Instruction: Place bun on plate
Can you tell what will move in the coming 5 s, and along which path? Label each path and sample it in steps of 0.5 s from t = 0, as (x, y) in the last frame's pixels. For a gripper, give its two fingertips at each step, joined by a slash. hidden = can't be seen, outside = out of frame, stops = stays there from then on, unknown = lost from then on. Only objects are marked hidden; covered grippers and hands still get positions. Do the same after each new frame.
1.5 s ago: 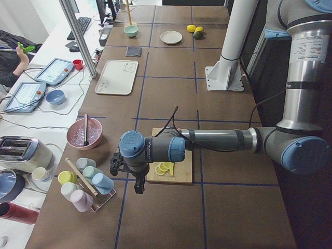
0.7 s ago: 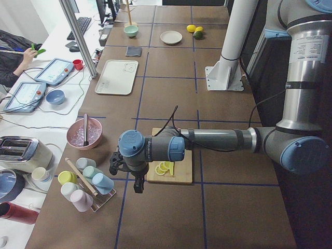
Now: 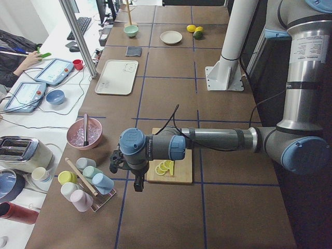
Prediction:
round cream plate: (171, 37) (171, 37) (171, 37) (171, 37) (171, 37) (171, 37) (169, 39) (166, 42) (164, 47) (167, 62) (169, 67)
left gripper: (139, 191)/(140, 187) (138, 191)/(139, 187) (138, 191)/(139, 187) (138, 191)/(139, 187) (137, 191)/(138, 186) (137, 190)/(138, 186) (136, 189)/(137, 184) (134, 187)/(135, 182) (132, 182)/(133, 178) (132, 167)/(133, 163) (135, 160)/(136, 156)
right gripper: outside outside outside (170, 32)/(171, 31) (171, 32)/(171, 31) (171, 33)/(171, 31) (170, 34)/(171, 32) (168, 37)/(168, 35) (167, 42)/(167, 40) (170, 55)/(171, 54) (171, 59)/(172, 58)

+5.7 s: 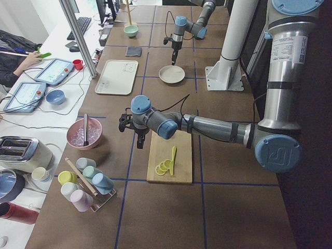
small white bun: hidden hidden hidden (165, 131) (165, 130) (165, 129) (165, 120) (165, 100) (165, 82) (169, 76) (171, 74)
left gripper: (140, 149)/(141, 145) (149, 145)/(150, 141) (158, 140)/(159, 136) (167, 136)/(168, 132) (168, 135)/(169, 131) (168, 133)/(169, 130) (168, 123)/(169, 120) (167, 103)/(168, 100) (168, 84)/(168, 82) (171, 78)/(171, 75) (172, 75)/(173, 72)
right gripper: (173, 65)/(174, 63) (169, 56)/(170, 54) (165, 47)/(166, 45) (161, 37)/(162, 36) (160, 36)/(161, 34) (160, 35)/(160, 33) (159, 32)/(160, 30) (159, 27)/(160, 25) (159, 22)/(160, 21) outside outside

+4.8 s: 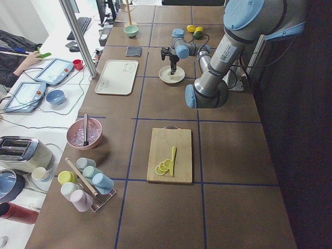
left gripper: (172, 75)/(173, 72) (172, 75)/(172, 72) (168, 77)/(168, 74) (155, 82)/(156, 79) (145, 101)/(147, 99) (136, 128)/(139, 126) (127, 155)/(131, 154) (127, 173)/(132, 171) (135, 184)/(139, 180) (143, 193)/(145, 189) (142, 193)/(145, 189)

